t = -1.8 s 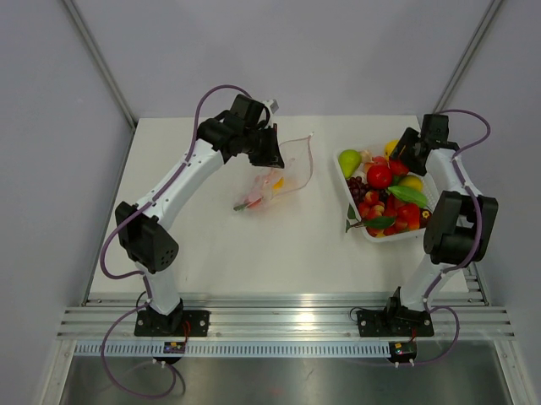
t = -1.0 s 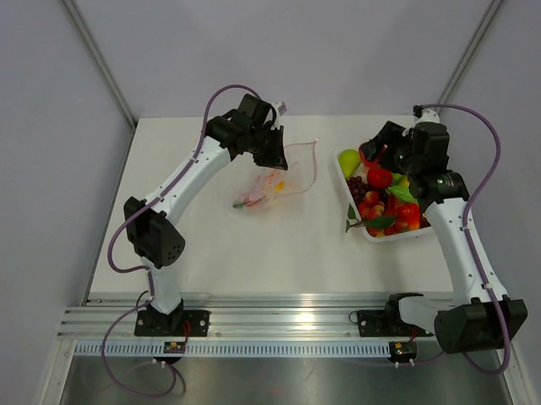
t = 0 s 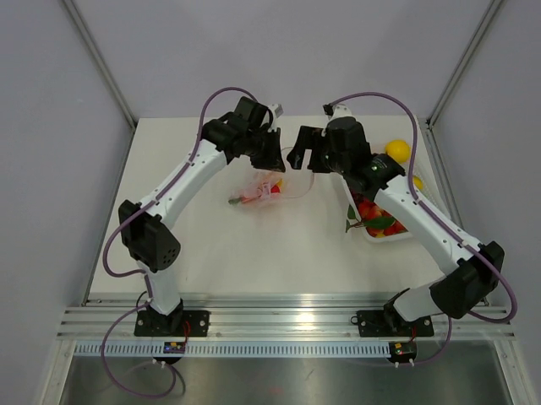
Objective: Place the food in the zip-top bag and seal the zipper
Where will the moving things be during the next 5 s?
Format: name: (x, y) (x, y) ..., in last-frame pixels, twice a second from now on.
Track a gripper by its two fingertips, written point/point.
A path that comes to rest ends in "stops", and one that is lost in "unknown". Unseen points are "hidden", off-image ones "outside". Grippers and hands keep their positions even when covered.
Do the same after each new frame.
clear zip-top bag: (276, 179) (275, 177) (274, 178) (274, 179) (274, 179) (274, 177) (274, 177) (275, 177) (274, 178) (272, 172) (273, 166)
red tomato: (274, 188) (271, 189) (270, 192) (270, 192) (270, 192) (270, 190) (272, 189) (272, 189) (267, 192) (253, 197) (261, 201)
green pear: hidden (349, 162) (349, 164) (349, 164) (351, 165) (364, 151) (351, 154) (308, 163) (285, 183) (275, 181) (279, 181)
robot's left gripper: (284, 169)/(284, 169) (280, 168)/(280, 168) (279, 170)/(279, 170) (278, 171)/(278, 171) (278, 171)/(278, 171) (278, 170)/(278, 170) (279, 168)/(279, 168) (280, 168)/(280, 168) (280, 169)/(280, 169) (275, 158)/(275, 158) (264, 143)/(264, 143)
robot's right gripper: (289, 157)/(315, 159) (355, 143)/(377, 153) (343, 155)/(366, 167) (339, 157)/(359, 169) (342, 158)/(360, 169) (354, 153)/(373, 164) (353, 153)/(372, 162) (301, 165)/(322, 167) (279, 171)/(305, 172) (320, 160)/(340, 160) (345, 209)/(370, 199)

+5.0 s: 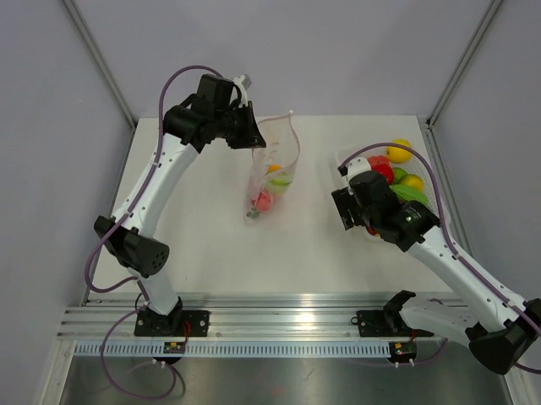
clear zip-top bag: (273, 165) (265, 165) (260, 170) (260, 170) (260, 172) (265, 175) (273, 176) (278, 177) (276, 179) (277, 183) (279, 188)
red tomato: (262, 201) (252, 200) (247, 204) (245, 205) (248, 206) (249, 208) (255, 208) (265, 210) (260, 208) stops
green pear: (280, 181) (271, 181) (266, 186) (265, 186) (267, 188) (268, 191) (276, 193) (285, 195) stops
lychee bunch with leaves: (374, 213) (374, 213) (374, 213) (376, 212) (378, 205) (371, 194) (368, 170) (313, 149) (296, 168) (298, 178) (307, 179)
robot's left gripper: (264, 143)/(264, 143) (258, 144)/(258, 144) (253, 148)/(253, 148) (253, 149)/(253, 149) (253, 150)/(253, 150) (259, 155)/(259, 155) (275, 156)/(275, 156) (278, 154)/(278, 154) (278, 156)/(278, 156) (287, 171)/(287, 171) (291, 184)/(291, 184)
robot's right gripper: (346, 212)/(370, 202) (345, 228)/(362, 211) (349, 230)/(361, 216) (354, 214)/(354, 214) (357, 200)/(357, 200) (363, 177)/(363, 177) (380, 139)/(380, 139) (327, 115)/(327, 115) (295, 136)/(295, 136) (311, 161)/(311, 161) (318, 154)/(318, 154)

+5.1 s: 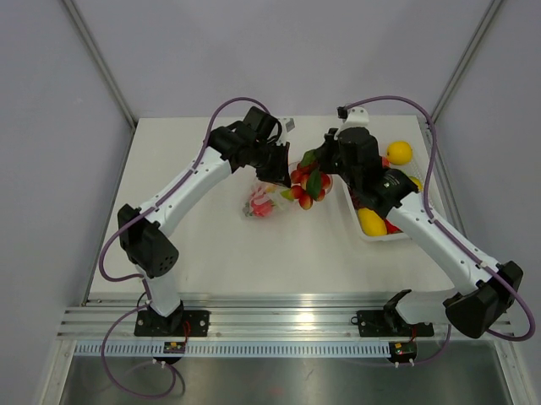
clear zip-top bag: (280, 189) (279, 187) (276, 186) (272, 196) (279, 196) (283, 197) (285, 192) (285, 191) (287, 183) (290, 166) (278, 181)
red tomato: (261, 206) (260, 206) (255, 205) (248, 213) (254, 214) (253, 214) (257, 214) (257, 213) (268, 212) (288, 210) (262, 220)
green pear: (283, 197) (282, 198) (275, 203) (271, 214) (275, 215) (275, 217) (279, 214) (279, 212) (286, 207) (301, 196) (280, 208)
lychee bunch with leaves: (309, 180) (309, 174) (308, 180) (304, 188) (301, 191) (298, 200) (299, 191) (299, 189) (298, 184) (295, 170) (279, 183)
robot's left gripper: (291, 185)/(291, 185) (289, 188)/(289, 188) (293, 184)/(293, 184) (296, 179)/(296, 179) (300, 178)/(300, 178) (303, 176)/(303, 176) (296, 167)/(296, 167) (294, 169)/(294, 169) (290, 168)/(290, 168) (272, 163)/(272, 163) (267, 143)/(267, 143)
robot's right gripper: (318, 151)/(318, 151) (321, 143)/(321, 143) (315, 153)/(315, 153) (312, 165)/(312, 165) (308, 164)/(308, 164) (300, 178)/(301, 179) (306, 175)/(321, 177) (322, 189)/(336, 192) (312, 183)/(312, 183) (304, 167)/(304, 167) (312, 158)/(312, 158)

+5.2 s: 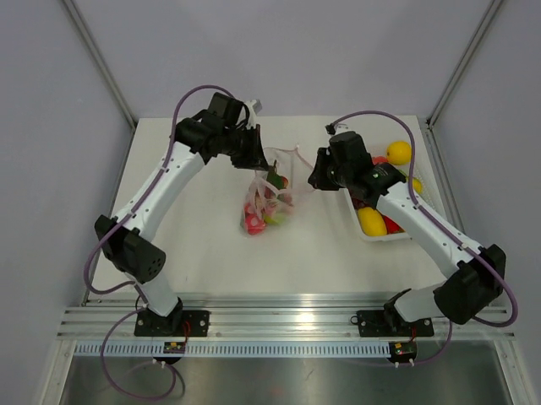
clear zip-top bag: (274, 188) (277, 190) (280, 192) (281, 193) (282, 193) (284, 193) stops
lychee bunch with leaves: (274, 190) (277, 191) (280, 193) (281, 194) (282, 194) (284, 194) (289, 196) stops
red-orange fruit: hidden (403, 218) (403, 218) (401, 218) (398, 214) (388, 198) (345, 179) (320, 181) (310, 200) (305, 210) (303, 212)
robot's left gripper: (268, 167)/(268, 167) (275, 170)/(275, 170) (281, 172)/(281, 172) (284, 174)/(284, 174) (285, 175)/(285, 175) (289, 176)/(289, 176) (297, 175)/(297, 175) (297, 175)/(297, 175) stops
robot's right gripper: (310, 180)/(314, 180) (346, 155)/(369, 158) (390, 194)/(419, 203) (387, 207)/(415, 214) (390, 207)/(408, 212) (388, 181)/(406, 187) (347, 160)/(363, 163) (299, 174)/(324, 174) (375, 172)/(406, 174) (391, 196)/(419, 188) (389, 197)/(408, 190)

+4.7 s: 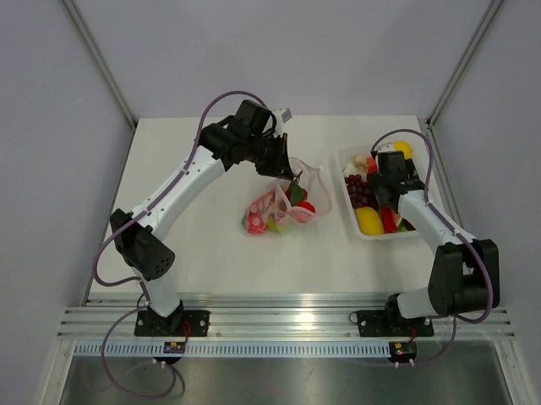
red-orange fruit: (303, 212) (303, 212) (303, 212) (305, 210) (308, 210) (309, 207) (305, 201) (303, 203) stops
light green leaf-shaped vegetable: hidden hidden hidden (372, 161) (321, 167) (294, 193) (286, 197) (283, 200) stops
robot's left gripper: (293, 177)/(293, 177) (293, 177)/(293, 177) (293, 176)/(293, 176) (294, 176)/(294, 176) (297, 173)/(297, 173) (295, 170)/(295, 170) (287, 167)/(287, 167) (284, 169)/(284, 169) stops
robot's right gripper: (390, 197)/(415, 189) (390, 195)/(407, 190) (390, 177)/(408, 176) (369, 154)/(385, 152) (320, 157)/(332, 153) (291, 177)/(307, 172) (348, 158)/(377, 157) (401, 202)/(429, 208) (402, 210)/(427, 217) (402, 212)/(425, 217) (407, 212)/(424, 217)

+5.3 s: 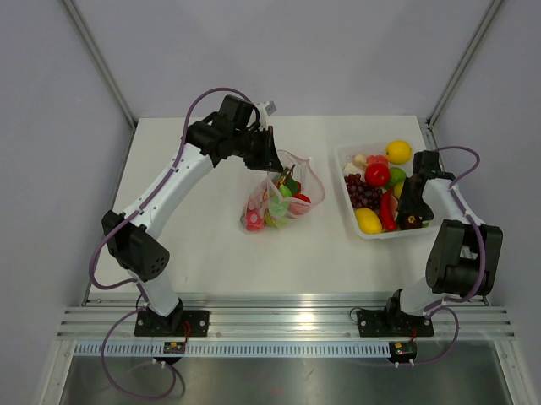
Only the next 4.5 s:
clear zip-top bag: (282, 191) (283, 191) (306, 190) (319, 189) (315, 192) (308, 194) (302, 192) (286, 189) (281, 189) (280, 188)
red tomato: (254, 219) (254, 219) (276, 221) (286, 221) (283, 220) (278, 219) (275, 217) (263, 213) (259, 212) (258, 212)
green pear: (276, 216) (276, 216) (297, 216) (308, 216) (305, 217) (300, 218) (297, 217) (282, 217) (277, 216) (276, 216)
lychee bunch with leaves: (281, 192) (281, 192) (304, 190) (315, 189) (313, 192) (310, 195) (305, 192) (290, 187) (285, 187) (284, 187)
red-orange fruit: (299, 204) (300, 204) (324, 201) (336, 201) (331, 206) (326, 210) (316, 208) (293, 205) (285, 204) (284, 204)
light green leaf-shaped vegetable: (279, 201) (280, 201) (305, 198) (317, 197) (312, 201) (305, 204) (295, 203) (273, 199) (266, 198) (265, 198)
dark purple mangosteen: (410, 220) (418, 207) (401, 182) (352, 172) (326, 184) (317, 188) (309, 186) hidden hidden hidden
robot's left gripper: (282, 169)/(282, 169) (283, 169)/(283, 169) (314, 164)/(314, 164) (321, 166)/(321, 166) (318, 170)/(318, 170) (314, 173)/(314, 173) (300, 158)/(305, 158) (274, 154)/(289, 164) (283, 187)/(297, 199) (290, 183)/(300, 193)
robot's right gripper: (405, 215)/(421, 219) (414, 199)/(429, 204) (404, 175)/(420, 179) (353, 166)/(367, 166) (326, 169)/(348, 168) (343, 184)/(359, 183) (332, 187)/(332, 187) (301, 184)/(301, 184) (296, 180)/(296, 180) (294, 179)/(294, 179)

